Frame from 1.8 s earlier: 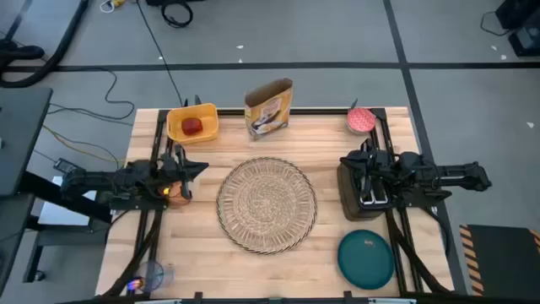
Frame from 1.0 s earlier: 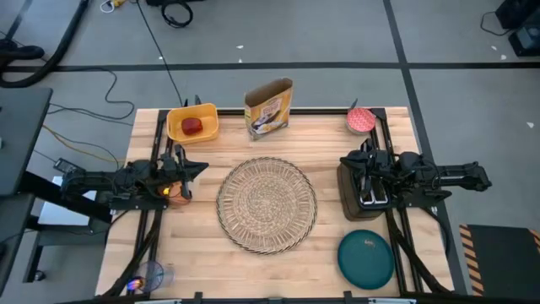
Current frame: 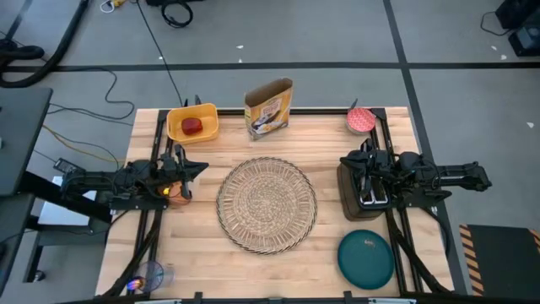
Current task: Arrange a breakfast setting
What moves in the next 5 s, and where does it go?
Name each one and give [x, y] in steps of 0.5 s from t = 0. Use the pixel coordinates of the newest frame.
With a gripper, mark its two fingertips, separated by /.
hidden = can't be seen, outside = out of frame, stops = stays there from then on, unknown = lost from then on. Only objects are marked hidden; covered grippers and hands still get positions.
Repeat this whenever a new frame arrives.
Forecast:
red patterned bowl: [361, 120] [361, 120] [361, 120] [361, 120] [361, 120] [361, 120] [361, 120] [361, 120] [361, 120] [360, 117] [336, 121]
robot's right gripper: [339, 159]/[339, 158] [339, 159]/[339, 158] [339, 159]/[339, 158] [353, 148]/[353, 147] [341, 131]/[341, 130] [333, 104]/[334, 104] [340, 111]/[348, 109] [341, 123]/[351, 120] [342, 125]/[348, 124] [342, 125]/[343, 124] [320, 130]/[321, 129]

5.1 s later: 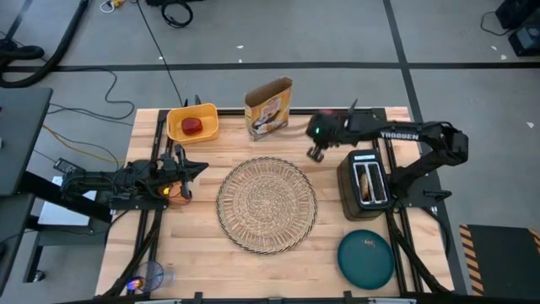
red patterned bowl: [328, 122] [279, 177] [267, 195] stops
teal plate: [365, 259] [365, 259] [365, 259] [365, 259] [365, 259] [365, 259] [365, 259] [365, 259] [365, 259] [363, 256] [343, 254]
robot's right gripper: [315, 139]/[315, 138] [281, 196]/[280, 195] [277, 212]/[276, 211] [275, 210]/[274, 208] [277, 206]/[275, 199] [316, 178]/[321, 173] [324, 237]/[330, 230] [334, 268]/[341, 262] [336, 269]/[342, 264] [342, 271]/[343, 271] [326, 277]/[327, 277]

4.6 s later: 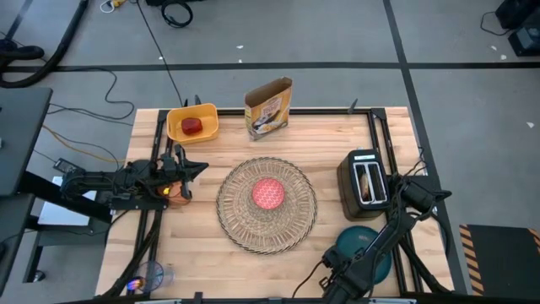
teal plate: [363, 255] [338, 254] [313, 253] [288, 252] [268, 244] [249, 237] [244, 234] stops
robot's right gripper: [342, 272]/[343, 271] [323, 276]/[324, 276] [314, 267]/[314, 266] [306, 274]/[305, 274] [269, 266]/[269, 265] [265, 253]/[264, 253] [272, 253]/[268, 248] [290, 232]/[292, 224] [333, 205]/[342, 197] [358, 185]/[369, 181] [356, 185]/[365, 183]

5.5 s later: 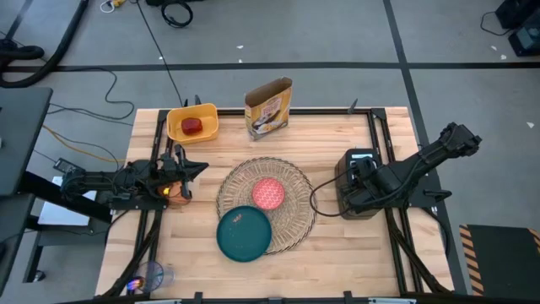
slice of toast: hidden hidden [360, 184] [364, 181] [353, 182] [311, 193] [268, 220] [242, 237] [238, 231] [242, 229] [242, 233]
robot's right gripper: [358, 182]/[359, 181] [356, 177]/[357, 177] [362, 176]/[363, 176] [368, 174]/[368, 173] [377, 169]/[377, 168] [327, 175]/[327, 175] [274, 221]/[274, 220] [248, 238]/[248, 237] [242, 234]/[242, 233] [245, 234]/[245, 232] [249, 244]/[248, 235]

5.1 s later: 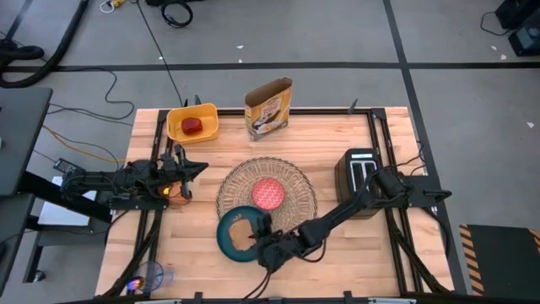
robot's left gripper: [209, 165]/[209, 165] [209, 165]/[209, 165] [208, 164]/[208, 164] [204, 159]/[204, 160] [210, 159]/[210, 160] [208, 188]/[208, 189] [182, 196]/[182, 196] [172, 190]/[176, 194] [175, 187]/[182, 195] [174, 188]/[181, 194] [180, 191]/[180, 191]
robot's right gripper: [250, 245]/[249, 237] [265, 258]/[263, 248] [261, 247]/[258, 237] [263, 237]/[261, 227] [264, 232]/[263, 222] [275, 231]/[273, 221] [278, 227]/[276, 217] [278, 226]/[276, 216] [278, 226]/[276, 216] [278, 226]/[276, 216] [277, 229]/[274, 220]

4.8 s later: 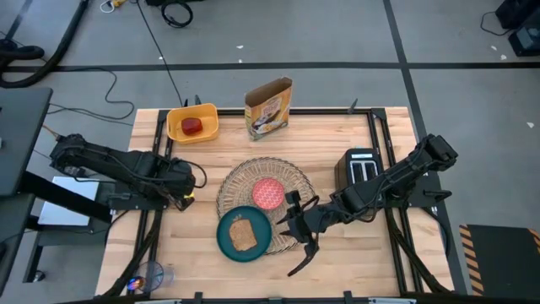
orange plastic cup: [175, 191] [183, 190] [200, 183] [220, 181] [234, 181] [238, 180] [237, 180] [252, 166] [266, 152] [274, 144] [270, 150]
robot's left gripper: [179, 190]/[181, 193] [183, 191]/[183, 191] [198, 191]/[198, 192] [214, 194]/[214, 195] [231, 193]/[231, 193] [235, 191]/[235, 192] [233, 186]/[233, 193] [220, 183]/[218, 194] stops
robot's right gripper: [279, 233]/[276, 224] [270, 232]/[267, 222] [243, 217]/[242, 205] [237, 204]/[238, 181] [237, 200]/[237, 178] [242, 199]/[242, 181] [241, 199]/[242, 180] [269, 168]/[275, 152] [271, 161]/[272, 146] [269, 165]/[269, 150] [267, 168]/[268, 152]

